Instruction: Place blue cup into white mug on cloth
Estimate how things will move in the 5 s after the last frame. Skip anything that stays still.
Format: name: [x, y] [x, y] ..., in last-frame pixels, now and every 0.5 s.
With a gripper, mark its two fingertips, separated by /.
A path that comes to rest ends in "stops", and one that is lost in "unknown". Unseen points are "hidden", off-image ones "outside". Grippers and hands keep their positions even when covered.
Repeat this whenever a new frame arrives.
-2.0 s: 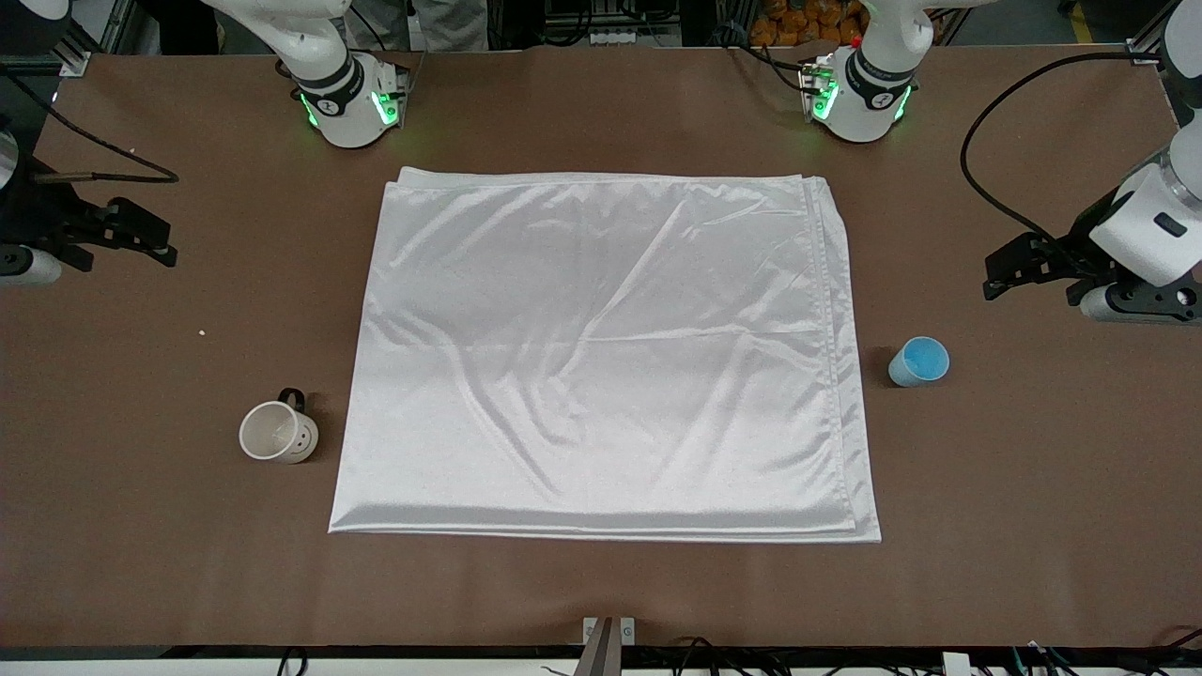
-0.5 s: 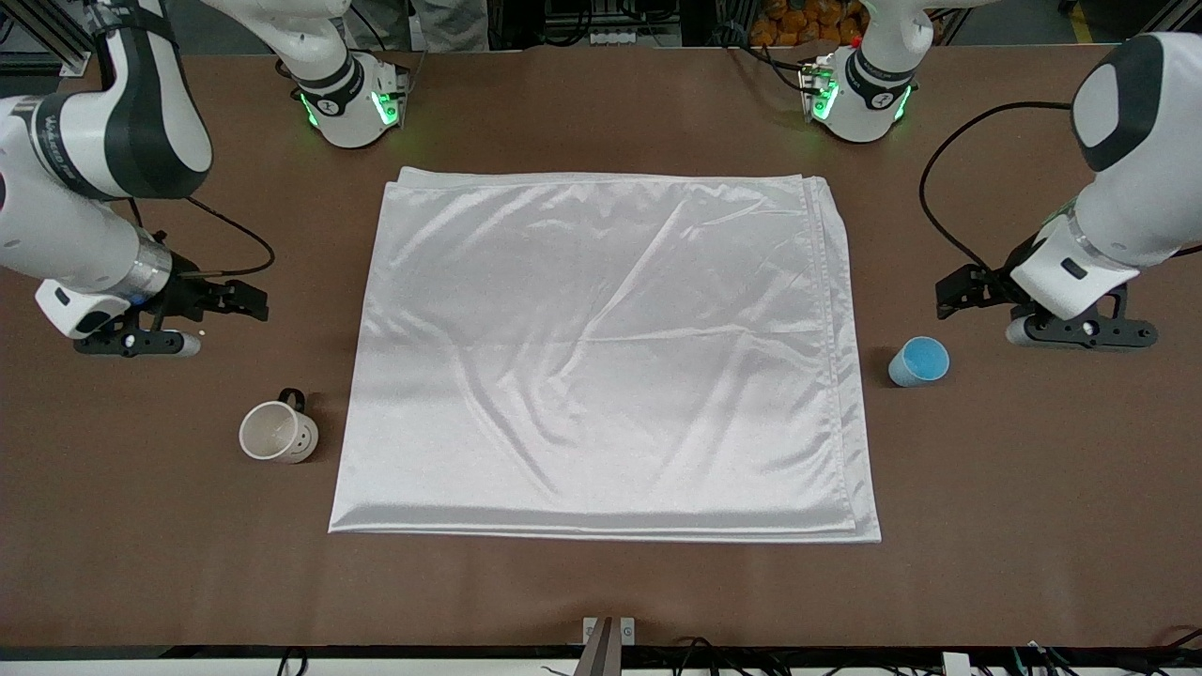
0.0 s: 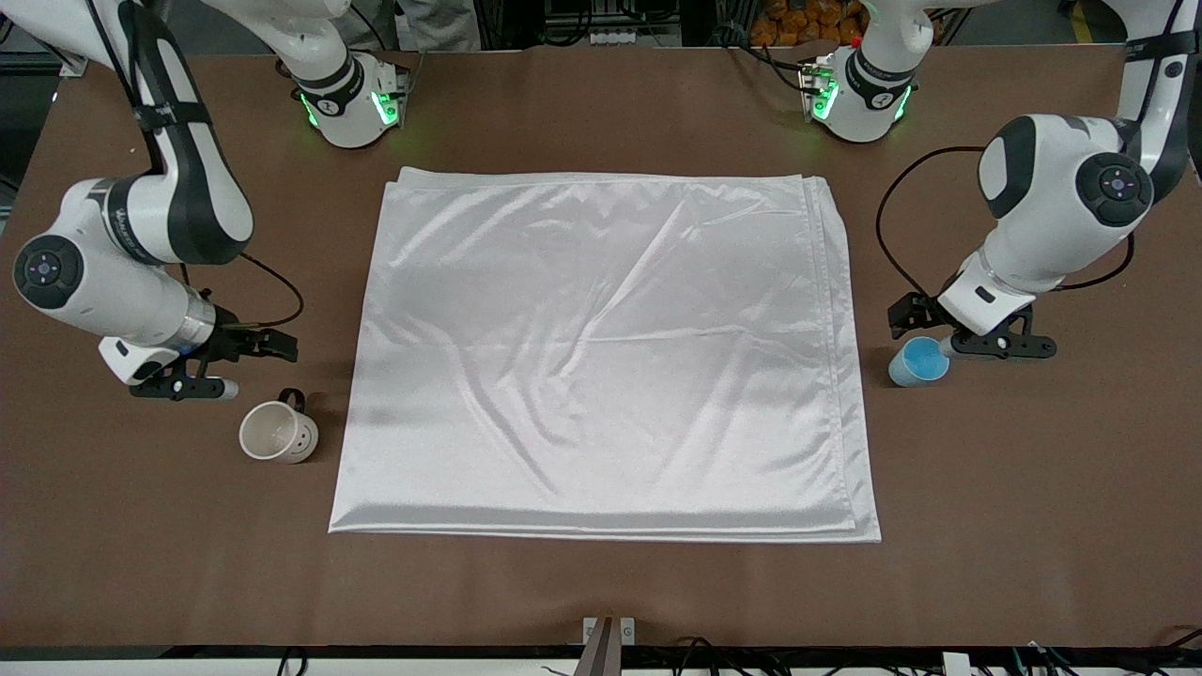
white mug: [278, 430] [278, 430] [278, 430] [278, 430] [280, 430] [299, 432] [374, 424] [503, 391] [594, 354] [617, 349] [635, 346]
blue cup: [918, 362] [918, 362] [918, 362] [918, 362] [918, 362] [918, 363] [924, 367] [956, 371] [980, 365] [938, 361] [905, 357]
robot's left gripper: [895, 336]/[953, 339] [884, 344]/[936, 347] [876, 353]/[926, 355] [872, 358]/[919, 360] [871, 362]/[910, 363] [891, 365]/[893, 365] [896, 371]/[899, 371] [936, 375]/[939, 375] [968, 362]/[971, 362] [926, 357]/[929, 358] [859, 355]/[862, 355]
robot's right gripper: [238, 356]/[292, 356] [243, 374]/[294, 376] [260, 386]/[305, 388] [271, 392]/[296, 394] [279, 394]/[289, 394] [286, 391]/[297, 391] [375, 384]/[386, 384] [510, 346]/[521, 346] [597, 310]/[607, 309] [622, 307]/[631, 305] [609, 317]/[642, 311]

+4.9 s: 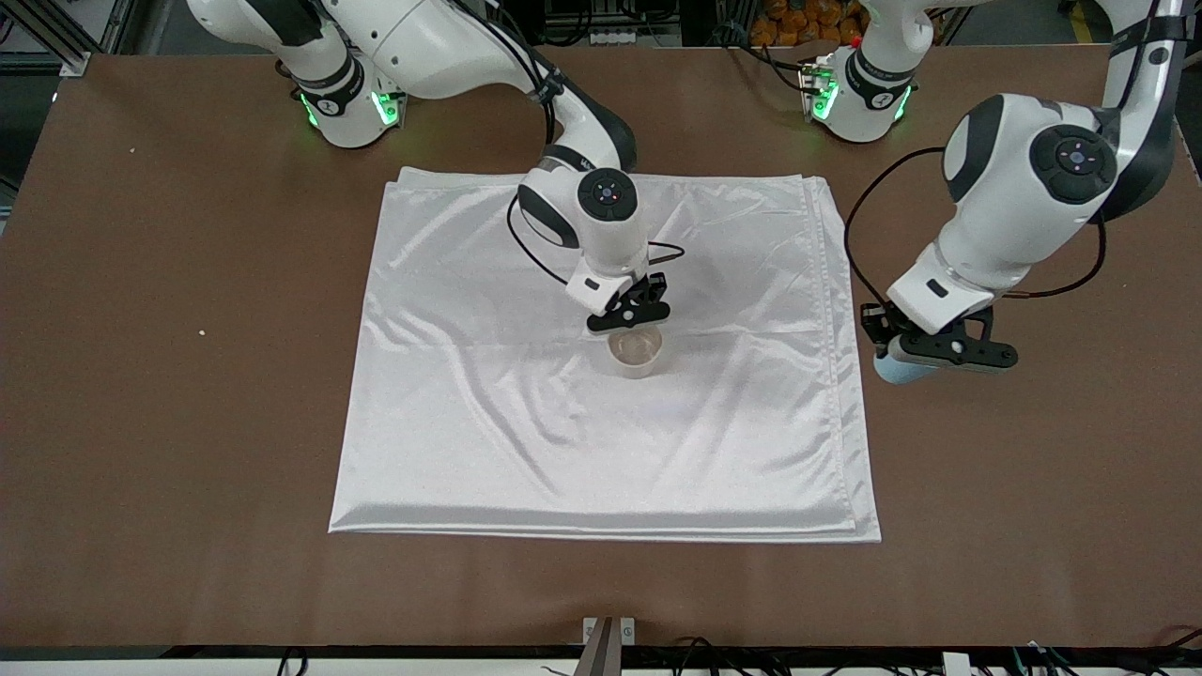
blue cup: [905, 357] hidden hidden [650, 332] [639, 340] stops
robot's left gripper: [879, 355]/[882, 355] [781, 358]/[784, 358] [693, 344]/[696, 344] [628, 317]/[630, 317] [623, 325]/[626, 325] [618, 329]/[620, 329] [609, 330]/[640, 331] [667, 312]/[729, 309] [785, 283]/[855, 284] [946, 232]/[1020, 235] [991, 238]/[1069, 238]
robot's right gripper: [612, 314]/[639, 309] [575, 305]/[631, 298] [480, 255]/[548, 255] [394, 275]/[466, 277] [273, 283]/[350, 285] [157, 301]/[237, 300] [114, 310]/[192, 308] [142, 334]/[213, 330] [122, 294]/[197, 290] [121, 275]/[197, 272] [125, 262]/[200, 260]

